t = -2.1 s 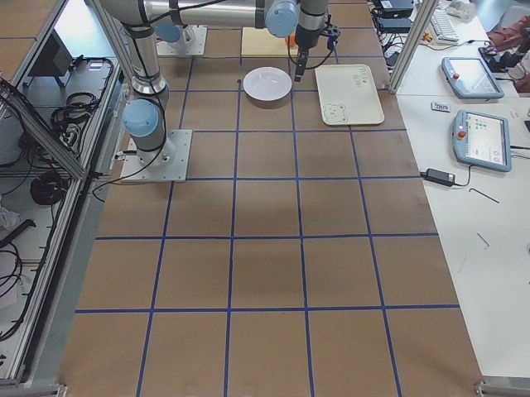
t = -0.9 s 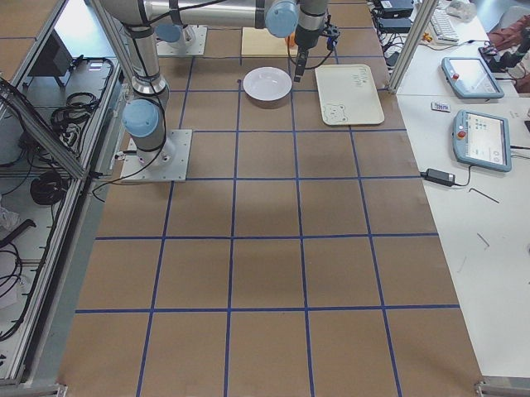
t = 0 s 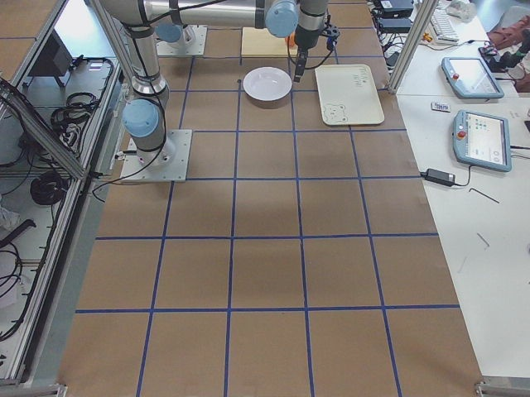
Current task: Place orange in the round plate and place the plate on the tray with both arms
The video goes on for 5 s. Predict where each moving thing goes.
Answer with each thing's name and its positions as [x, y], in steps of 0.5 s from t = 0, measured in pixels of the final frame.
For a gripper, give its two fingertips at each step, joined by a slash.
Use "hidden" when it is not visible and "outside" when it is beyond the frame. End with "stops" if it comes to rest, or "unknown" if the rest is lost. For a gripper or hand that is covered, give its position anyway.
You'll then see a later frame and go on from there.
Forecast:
orange: [292, 40] [292, 40] [292, 40] hidden hidden hidden hidden [267, 69] [265, 72] [262, 77] [258, 82]
robot's left gripper: outside outside [291, 4]/[294, 15] [286, 21]/[291, 32] [289, 28]/[294, 39] [288, 30]/[292, 39] [291, 30]/[294, 38] [275, 52]/[277, 60] [262, 72]/[264, 81] [275, 52]/[278, 65] [287, 5]/[289, 16]

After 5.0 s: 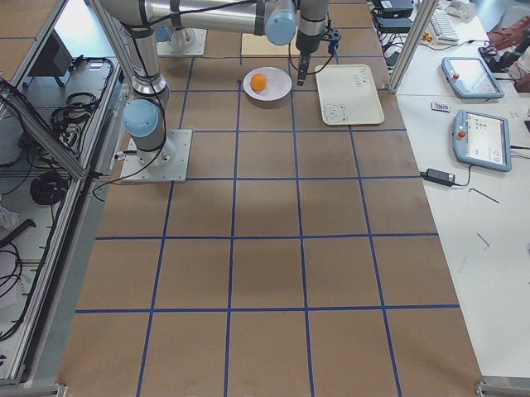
round white plate: [267, 84] [267, 84] [267, 84] [267, 84] [267, 84] [267, 84] [267, 84] [270, 83] [284, 77] [300, 72] [322, 77]
robot's left gripper: [287, 5]/[289, 16] outside outside outside stops
robot's right gripper: [303, 69]/[300, 85] [305, 76]/[302, 93] [300, 79]/[298, 98] [291, 83]/[289, 103] [281, 85]/[279, 105] [276, 85]/[275, 103] [275, 89]/[275, 100] [276, 93]/[276, 95] [287, 88]/[287, 89] [311, 77]/[312, 79] [336, 82]/[336, 84]

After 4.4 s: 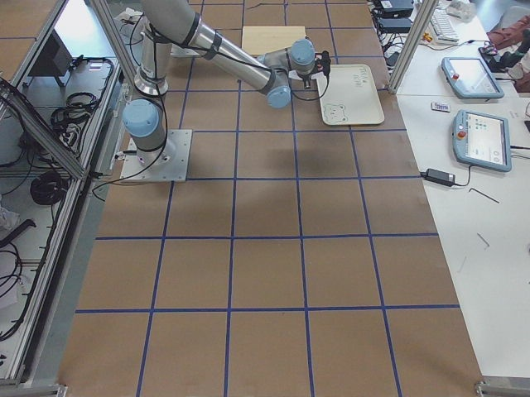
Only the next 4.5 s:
round white plate: [296, 71] [319, 76] [335, 80] stops
robot's right gripper: [308, 77]/[308, 79] [333, 81]/[333, 83] [343, 91]/[343, 92] [341, 94]/[341, 96] [346, 90]/[346, 99] [351, 82]/[350, 102] [332, 73]/[330, 92] [304, 61]/[300, 78] [300, 60]/[296, 76] [299, 56]/[295, 73]

